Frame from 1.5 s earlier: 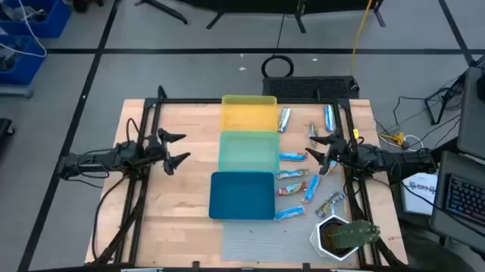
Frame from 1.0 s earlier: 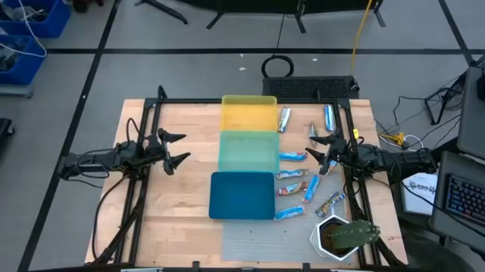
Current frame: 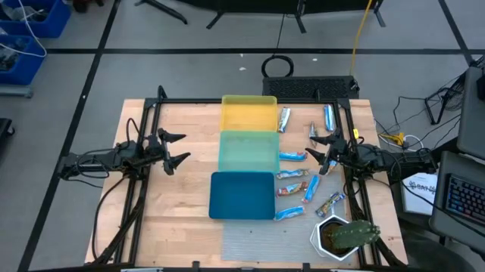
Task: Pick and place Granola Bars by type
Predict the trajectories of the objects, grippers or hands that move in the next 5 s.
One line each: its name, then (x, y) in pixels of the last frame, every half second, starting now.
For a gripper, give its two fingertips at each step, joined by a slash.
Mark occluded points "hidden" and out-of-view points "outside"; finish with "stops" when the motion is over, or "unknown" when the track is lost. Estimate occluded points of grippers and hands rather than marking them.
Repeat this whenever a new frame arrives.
robot's right gripper: (306, 147)/(310, 137) (306, 143)/(310, 133) (301, 127)/(307, 116) (309, 99)/(317, 89) (312, 83)/(325, 73) (314, 81)/(331, 75) (317, 90)/(333, 85) (313, 104)/(328, 101) (311, 116)/(325, 114) (311, 129)/(324, 128) (309, 134)/(323, 133)

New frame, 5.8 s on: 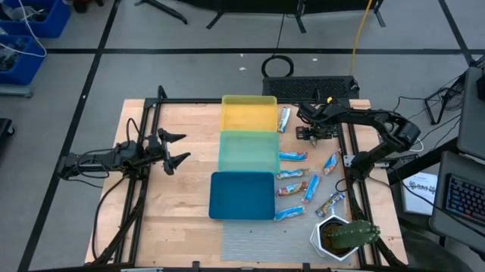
blue-wrapped granola bar: (313, 134) (313, 134) (312, 134) (314, 125) (315, 115) (316, 106) (311, 96) (294, 90) (278, 95) (271, 101) (269, 110)
robot's right gripper: (310, 138)/(320, 138) (312, 138)/(318, 138) (314, 138)/(315, 137) (312, 131)/(312, 131) (313, 114)/(313, 114) (319, 107)/(319, 107) (313, 96)/(313, 96) (294, 91)/(294, 91) (278, 97)/(278, 97) (270, 102)/(270, 102) (267, 111)/(267, 111)

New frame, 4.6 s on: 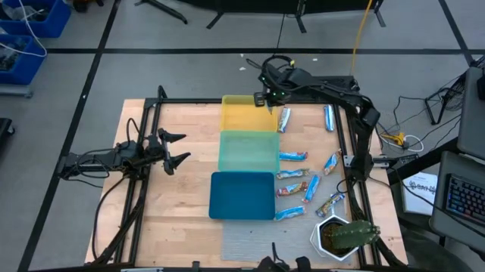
blue-wrapped granola bar: (270, 102) (269, 111) (270, 116) stops
robot's right gripper: (270, 104)/(270, 104) (268, 114)/(268, 114) (268, 119)/(268, 119) (268, 119)/(269, 119) (266, 120)/(271, 119) (264, 113)/(271, 111) (268, 105)/(273, 101) (291, 122)/(293, 115) (308, 141)/(306, 132) (324, 146)/(318, 138) (324, 155)/(315, 146)

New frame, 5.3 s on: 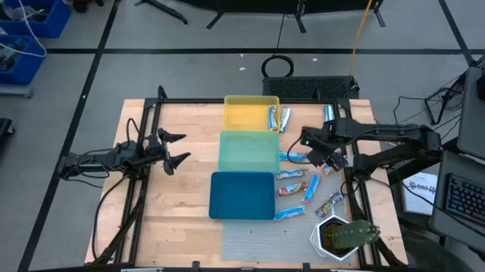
robot's right gripper: (324, 160)/(314, 150) (334, 167)/(323, 158) (334, 171)/(324, 162) (335, 175)/(325, 166) (331, 174)/(325, 168) (329, 172)/(326, 169) (330, 171)/(330, 171) (328, 165)/(328, 165) (326, 155)/(326, 155) (311, 142)/(311, 142) (303, 136)/(303, 136)

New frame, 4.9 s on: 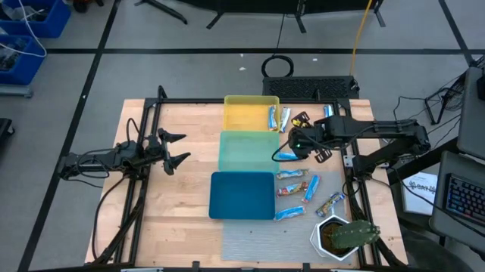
blue-wrapped granola bar: hidden hidden hidden hidden hidden (268, 98) (267, 102) (265, 107) (264, 113) (266, 116) (264, 117)
robot's right gripper: (303, 136)/(303, 136) (296, 135)/(296, 135) (272, 130)/(272, 130) (261, 118)/(261, 118) (258, 101)/(258, 101) (259, 86)/(259, 86) (258, 87)/(258, 87) (259, 97)/(259, 97) (260, 100)/(260, 100) (263, 103)/(263, 103) (265, 104)/(265, 104)

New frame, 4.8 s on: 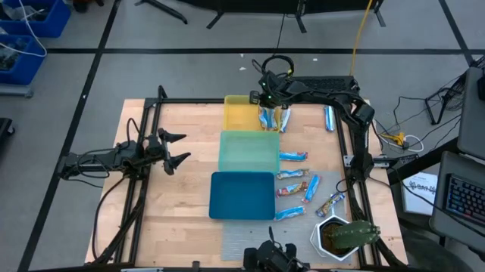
robot's right gripper: (260, 103)/(260, 103) (263, 101)/(263, 101) (261, 102)/(267, 102) (252, 90)/(260, 88) (250, 83)/(256, 77) (264, 95)/(267, 87) (284, 132)/(284, 122) (298, 153)/(296, 143) (298, 168)/(296, 158) (294, 175)/(292, 165) (293, 178)/(290, 169)

